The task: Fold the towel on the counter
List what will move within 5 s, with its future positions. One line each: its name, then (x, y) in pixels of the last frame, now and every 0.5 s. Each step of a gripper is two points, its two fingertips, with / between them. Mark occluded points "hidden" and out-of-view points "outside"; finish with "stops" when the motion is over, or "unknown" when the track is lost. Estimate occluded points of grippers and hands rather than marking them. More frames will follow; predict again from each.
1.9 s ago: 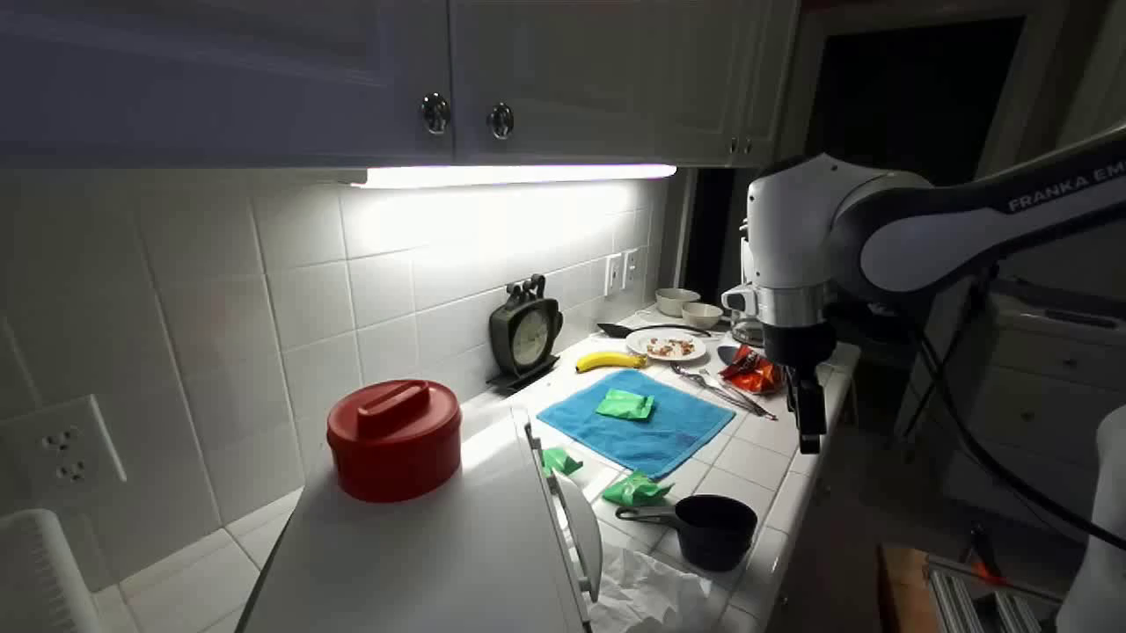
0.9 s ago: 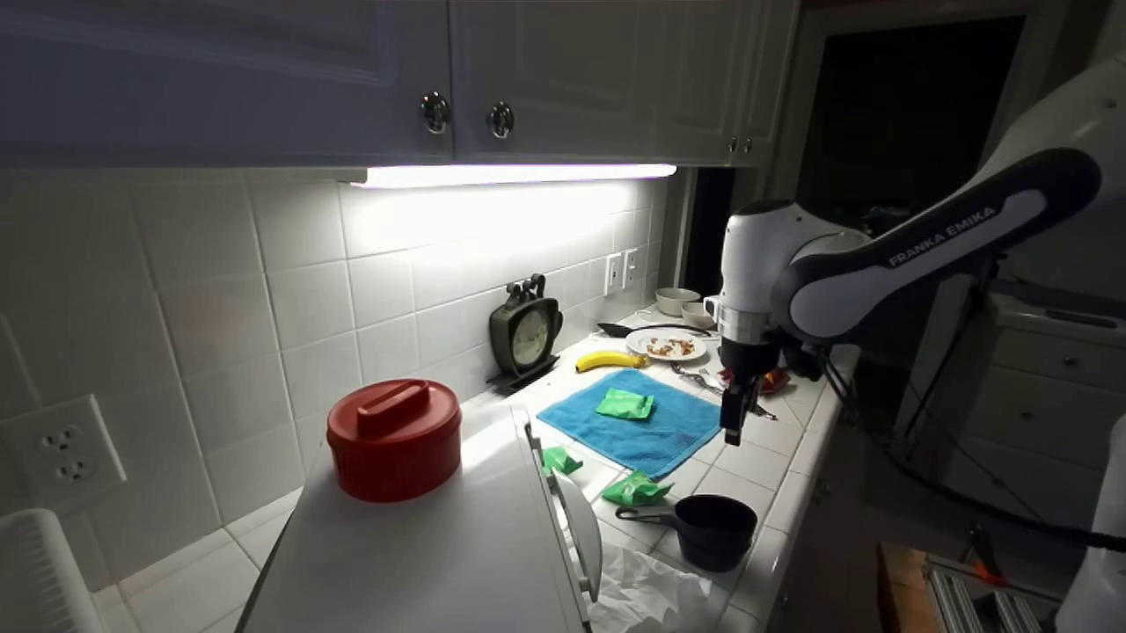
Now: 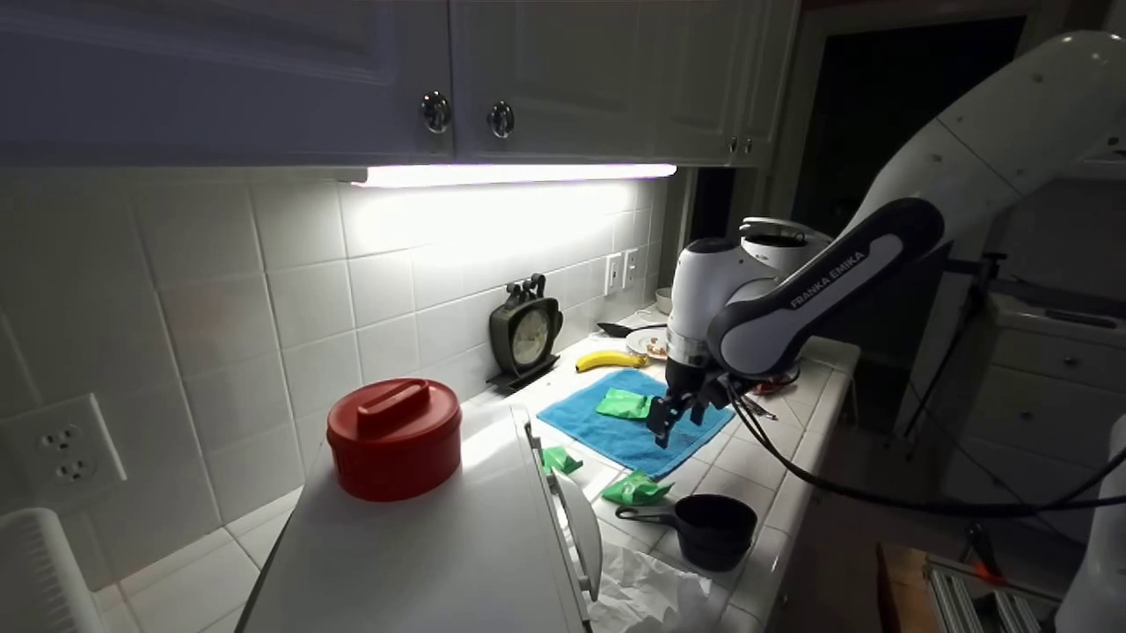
blue towel: (635, 420) (635, 420) (635, 420) (635, 420) (636, 418) (638, 412) (641, 405) (645, 401) (648, 397) stops
gripper: (696, 422)/(664, 444) (679, 441)/(644, 458) (668, 447)/(631, 463) (665, 455)/(634, 470) (660, 458)/(648, 464) (667, 443)/(665, 444) (678, 404)/(676, 405) (679, 386)/(677, 387) (680, 377)/(678, 378) (672, 365)/(670, 366) (665, 365)/(663, 366)

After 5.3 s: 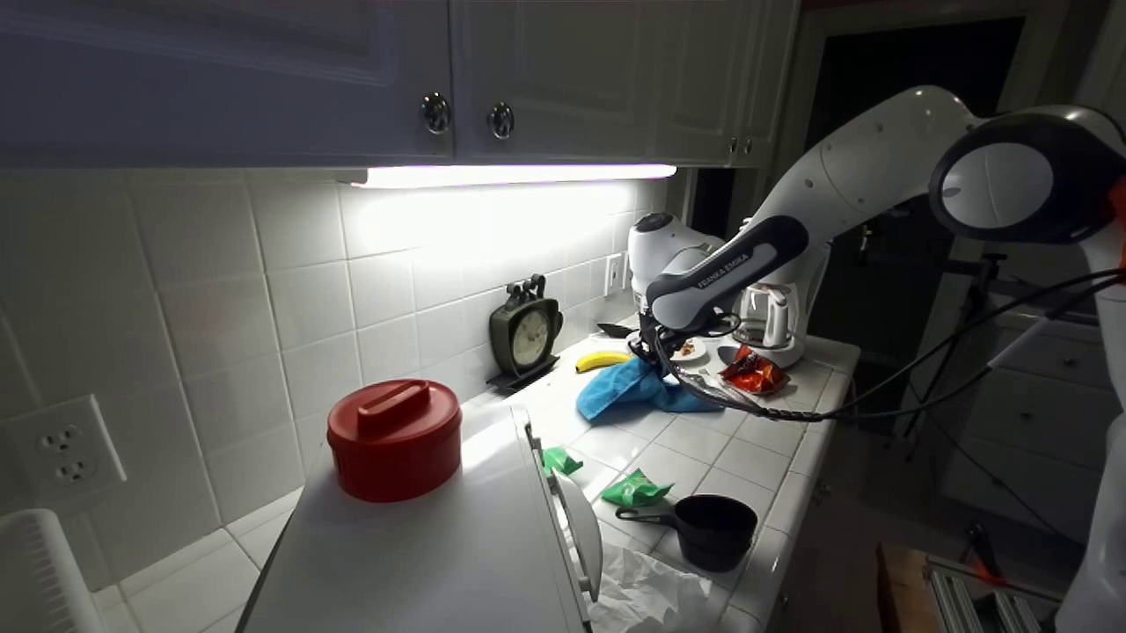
gripper: (666, 365)/(659, 367) (667, 348)/(640, 357) (664, 342)/(625, 352) (648, 364)/(608, 371) (647, 381)/(605, 387) (646, 394)/(604, 401) (638, 396)/(597, 403) (628, 412)/(608, 417) (638, 425)/(636, 425) (646, 408)/(635, 413) (641, 391)/(609, 405)

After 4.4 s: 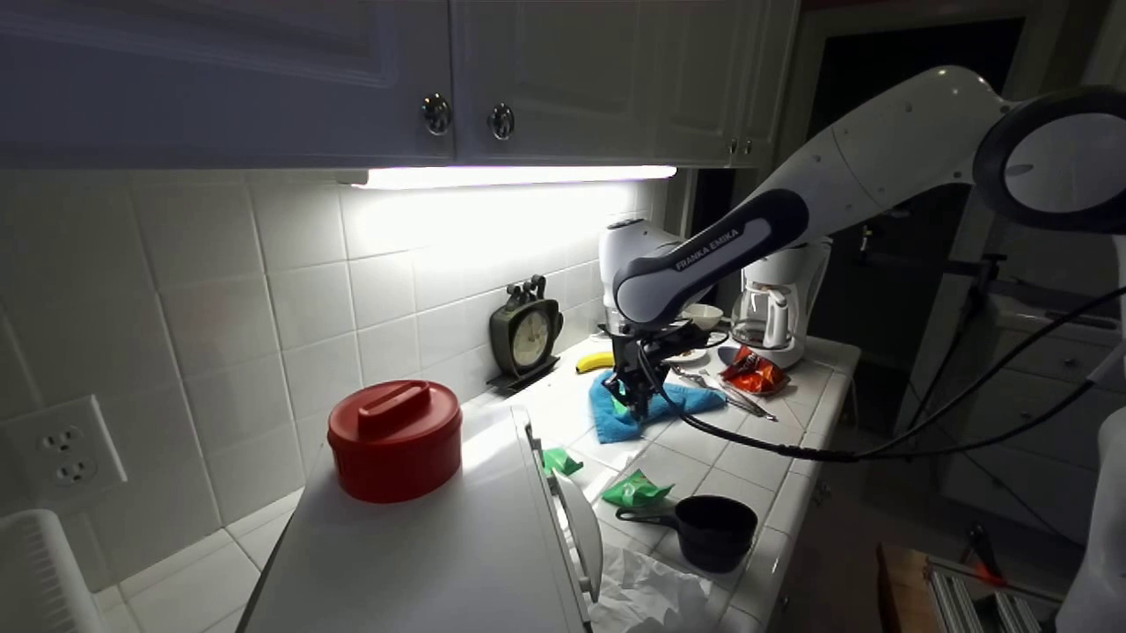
blue towel: (646, 403) (647, 404) (649, 406) (649, 406) (649, 405) (650, 402) (651, 400) (657, 393) (665, 385) (672, 378) (677, 378)
gripper: (645, 414)/(638, 417) (642, 394)/(614, 405) (636, 399)/(599, 417) (640, 409)/(603, 427) (636, 418)/(609, 432) (633, 421)/(625, 425) (645, 412)/(641, 414) (664, 393)/(659, 395) (681, 372)/(676, 373) (708, 365)/(703, 366) (727, 366)/(722, 367)

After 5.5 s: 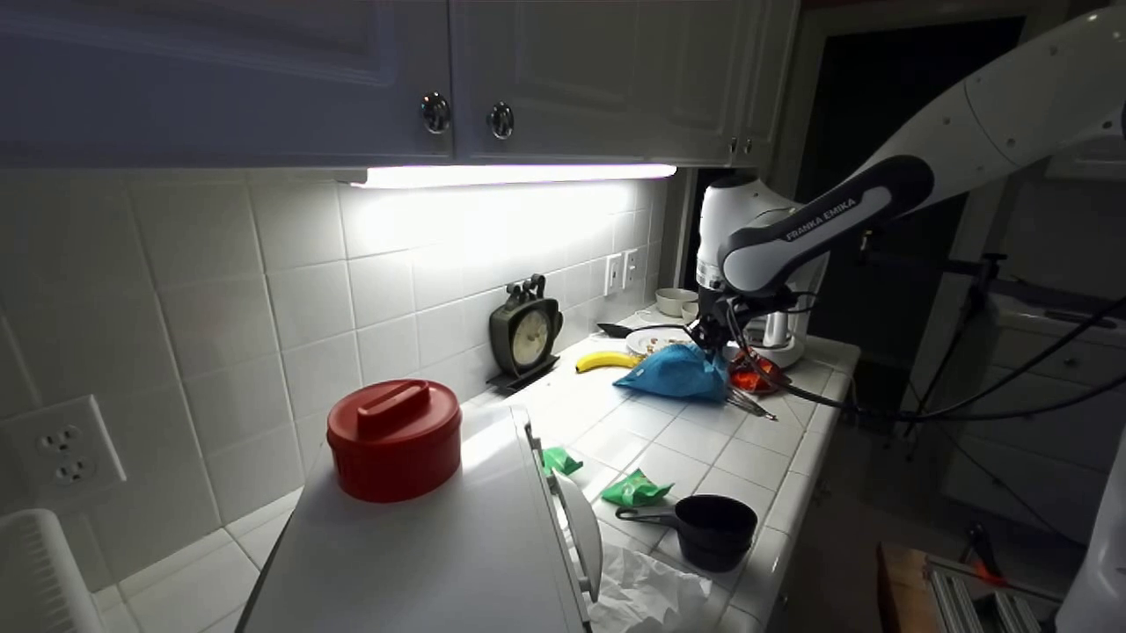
blue towel: (676, 373) (674, 371) (672, 378) (669, 387) (669, 396) (669, 396) (669, 395) (672, 387) (674, 380) (675, 374) (675, 368)
gripper: (716, 358)/(712, 359) (711, 355)/(707, 357) (711, 361)/(695, 368) (702, 363)/(671, 381) (690, 383)/(658, 402) (705, 408)/(673, 428) (698, 423)/(680, 435) (680, 410)/(677, 412) (698, 359)/(695, 360) (711, 350)/(708, 352) (704, 346)/(701, 347)

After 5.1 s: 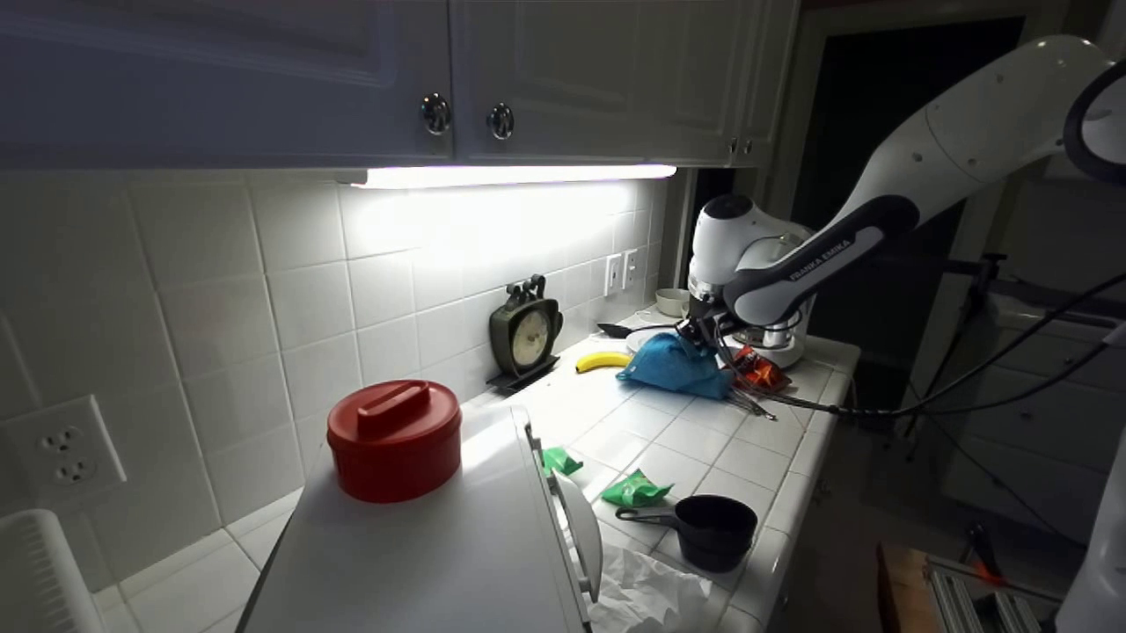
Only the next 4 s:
blue towel: (676, 368) (677, 365) (677, 362) (667, 368) (649, 374) (631, 384) (629, 388) (627, 393) (625, 397)
metal utensil: (727, 396) (727, 396) (727, 396) (725, 396) (709, 398) (693, 405) (689, 411) (686, 417) (683, 422)
gripper: (703, 346)/(700, 347) (712, 344)/(710, 345) (713, 356)/(710, 357) (704, 365)/(702, 366) (683, 367)/(680, 368) (669, 379)/(666, 380) (663, 389)/(660, 391) (674, 371)/(654, 384) (693, 335)/(660, 355)

